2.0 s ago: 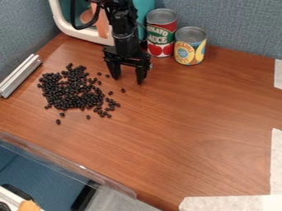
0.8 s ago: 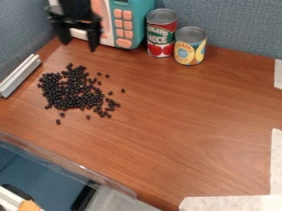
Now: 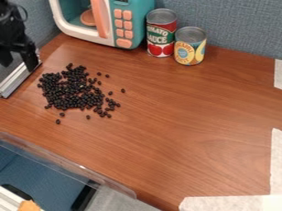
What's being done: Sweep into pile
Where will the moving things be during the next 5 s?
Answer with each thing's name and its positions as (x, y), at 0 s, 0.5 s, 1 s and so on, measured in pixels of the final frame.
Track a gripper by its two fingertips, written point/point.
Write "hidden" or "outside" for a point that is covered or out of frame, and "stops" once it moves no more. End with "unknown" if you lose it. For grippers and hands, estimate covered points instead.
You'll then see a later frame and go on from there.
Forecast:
silver metal bar: (19, 76) (19, 76) (19, 76) (19, 76) (19, 75) (23, 74) (50, 69) (74, 65) (80, 65) (91, 66) (109, 68)
black beans: (75, 91) (75, 91) (75, 91) (75, 91) (75, 91) (75, 91) (76, 91) (79, 92) (80, 92) (81, 93) (83, 94)
black robot gripper: (6, 67)/(31, 72) (2, 73)/(26, 78) (2, 71)/(24, 76) (5, 72)/(24, 77) (9, 73)/(23, 78) (17, 73)/(28, 77) (43, 67)/(54, 72) (68, 64)/(78, 69) (75, 64)/(83, 70) (87, 65)/(93, 72) (107, 67)/(111, 75)

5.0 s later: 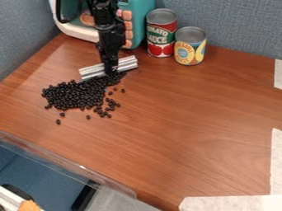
silver metal bar: (109, 68) (111, 67) (104, 54) (67, 61) (22, 81) (26, 85) (28, 87) (74, 81) (95, 78) (81, 76) (43, 73)
black beans: (83, 94) (84, 94) (84, 94) (84, 94) (84, 94) (84, 94) (84, 94) (92, 97) (98, 98) stops
black robot gripper: (107, 67)/(111, 75) (109, 65)/(113, 73) (101, 51)/(105, 59) (64, 58)/(71, 65) (16, 78)/(26, 85) (19, 84)/(30, 89) (21, 86)/(33, 91) (69, 80)/(80, 85) (89, 76)/(100, 81) (74, 75)/(86, 80) (37, 72)/(49, 76)

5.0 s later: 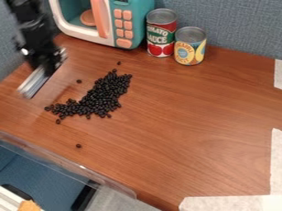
silver metal bar: (43, 73) (32, 99) (46, 99) (60, 100) (76, 96) (87, 95) (66, 87) (35, 84) (32, 88) (40, 88) (44, 89)
black beans: (98, 98) (98, 98) (99, 98) (101, 97) (105, 97) (110, 97) stops
black robot gripper: (37, 72)/(49, 76) (25, 96)/(39, 99) (39, 98)/(53, 100) (53, 100)/(68, 100) (68, 98)/(83, 96) (80, 96)/(94, 94) (59, 85)/(74, 86) (27, 83)/(41, 88) (24, 86)/(37, 92) (26, 80)/(44, 87) (24, 75)/(47, 83)

